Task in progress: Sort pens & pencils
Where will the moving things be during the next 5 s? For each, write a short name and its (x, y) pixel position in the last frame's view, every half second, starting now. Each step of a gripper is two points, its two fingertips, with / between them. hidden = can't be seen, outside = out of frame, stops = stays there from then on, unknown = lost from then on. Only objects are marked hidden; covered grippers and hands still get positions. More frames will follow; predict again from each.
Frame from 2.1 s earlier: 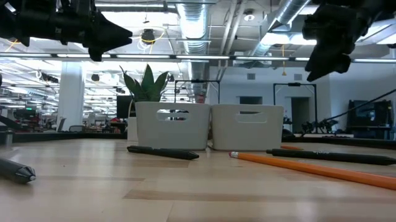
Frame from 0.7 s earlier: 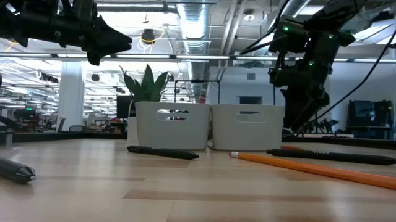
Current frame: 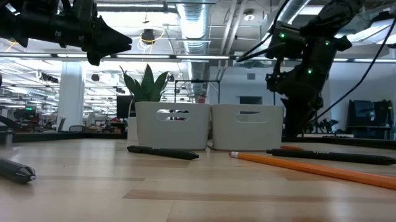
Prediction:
orange pencil: (286, 147) (286, 147) (285, 147) (287, 147) (292, 147) (292, 147) (294, 147) (297, 146) (299, 146) stops
robot's right gripper: (285, 135)/(291, 135) (284, 138)/(286, 137) (285, 151)/(287, 148) (294, 152)/(295, 149) (301, 143)/(302, 140) (292, 141)/(297, 139) (297, 145)/(304, 145) (305, 151)/(312, 149) (311, 152)/(320, 149) (314, 151)/(326, 148) (314, 152)/(326, 149)

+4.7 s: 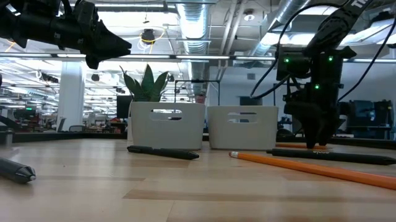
orange pencil: (301, 146) (301, 146) (301, 146) (301, 146) (301, 146) (301, 146) (304, 144) (309, 141) (295, 111) (272, 90) (253, 88)
robot's right gripper: (314, 152)/(327, 149) (314, 152)/(325, 149) (313, 152)/(321, 151) (315, 152)/(319, 151) (316, 152)/(319, 151) (316, 152)/(318, 151) (314, 145)/(315, 145) (327, 144)/(328, 144) (304, 113)/(306, 114) (271, 72)/(273, 74) (253, 79)/(256, 82)

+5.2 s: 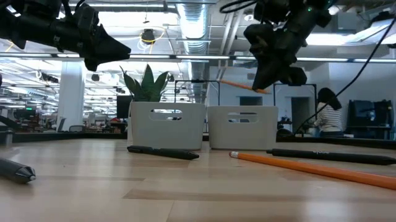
orange pencil: (245, 87) hidden (251, 113) (251, 113) hidden hidden hidden hidden hidden hidden hidden
white plastic bin: (243, 128) (246, 128) (252, 128) stops
robot's left gripper: (130, 56)/(131, 51) (129, 59)/(130, 55) (129, 61)/(130, 56) (129, 61)/(130, 56) (129, 61)/(130, 56) (129, 60)/(130, 56) (129, 60)/(130, 56) (129, 60)/(130, 56) (129, 60)/(130, 56) (128, 66)/(129, 62) (128, 70)/(129, 66)
robot's right gripper: (254, 89)/(256, 91) (260, 112)/(263, 114) (263, 114)/(266, 116) (263, 114)/(266, 116) (262, 113)/(267, 117) (245, 70)/(250, 76) (250, 25)/(252, 34) (262, 3)/(263, 15) outside/(286, 21) (326, 48)/(321, 71) (323, 123)/(326, 128)

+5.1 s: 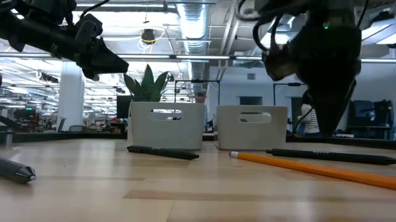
black pen with white logo: (331, 157) (331, 157) (331, 157) (330, 156) (322, 150) (278, 118) (235, 87) (210, 73) (198, 70) (187, 68) (180, 79)
robot's left gripper: (128, 70)/(129, 66) (128, 70)/(128, 66) (127, 71)/(128, 67) (127, 71)/(128, 67) (127, 71)/(128, 67) (127, 71)/(128, 67) (127, 71)/(128, 67) (128, 70)/(129, 66) (134, 35)/(133, 28) (134, 28)/(134, 22) (134, 31)/(134, 26)
robot's right gripper: (324, 132)/(328, 135) (331, 161)/(332, 157) (333, 160)/(333, 158) (333, 159)/(333, 158) (329, 156)/(328, 155) (296, 134)/(296, 134) (248, 99)/(249, 101) (181, 45)/(183, 48) (165, 35)/(167, 38) (183, 65)/(185, 67) (180, 66)/(182, 70)

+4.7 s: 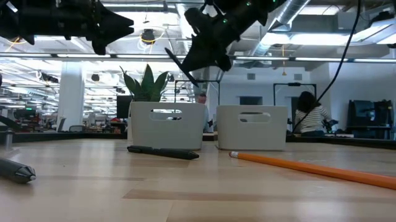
black pen with white logo: (182, 67) (179, 86) (175, 105) hidden hidden hidden hidden hidden hidden hidden hidden
robot's left gripper: (134, 29)/(134, 23) (134, 33)/(134, 27) (134, 35)/(135, 30) (134, 38)/(135, 32) (134, 39)/(135, 33) (134, 39)/(135, 33) (134, 45)/(134, 39) (133, 48)/(134, 43) (132, 56)/(132, 51) (132, 57)/(132, 52) (130, 61)/(131, 55)
robot's right gripper: (182, 68)/(185, 71) (178, 68)/(181, 72) (177, 96)/(180, 98) (179, 112)/(183, 114) (188, 118)/(191, 120) (185, 116)/(192, 120) (171, 82)/(178, 88) (154, 49)/(159, 57) (162, 55)/(168, 64) (163, 62)/(171, 73) (208, 79)/(215, 88)

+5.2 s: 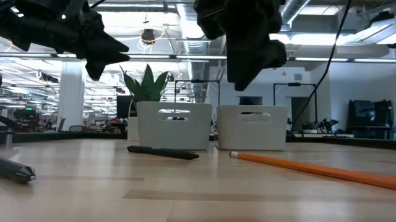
orange pencil: (317, 169) (317, 169) (317, 169) (317, 169) (330, 164) (368, 149) stops
robot's left gripper: (130, 57)/(129, 50) (130, 55)/(128, 49) (129, 54)/(126, 47) (126, 62)/(124, 55) (126, 63)/(124, 56) (125, 64)/(124, 57) (125, 65)/(123, 59) (125, 65)/(123, 59) (126, 68)/(125, 62) (126, 73)/(128, 68) (126, 74)/(128, 68)
robot's right gripper: (231, 81)/(239, 90) (231, 81)/(243, 91) (253, 111)/(266, 120) (253, 127)/(266, 133) (254, 157)/(267, 161) (254, 158)/(265, 161) (293, 116)/(300, 113) (311, 76)/(316, 74) (310, 38)/(315, 38) (319, 26)/(322, 27) (323, 23)/(330, 25)

